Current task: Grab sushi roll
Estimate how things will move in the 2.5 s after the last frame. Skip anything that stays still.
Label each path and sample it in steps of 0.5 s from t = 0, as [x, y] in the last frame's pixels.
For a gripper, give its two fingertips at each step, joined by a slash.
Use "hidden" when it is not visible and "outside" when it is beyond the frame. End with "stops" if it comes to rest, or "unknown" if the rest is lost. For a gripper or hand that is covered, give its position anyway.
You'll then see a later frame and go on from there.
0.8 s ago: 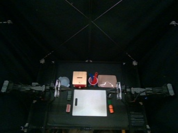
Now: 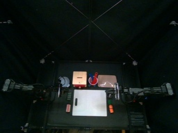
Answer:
robot's left gripper: [71, 91]/[71, 92] [70, 91]/[71, 95] [70, 90]/[72, 93] [67, 90]/[70, 93] [67, 91]/[71, 94] [68, 92]/[73, 94]

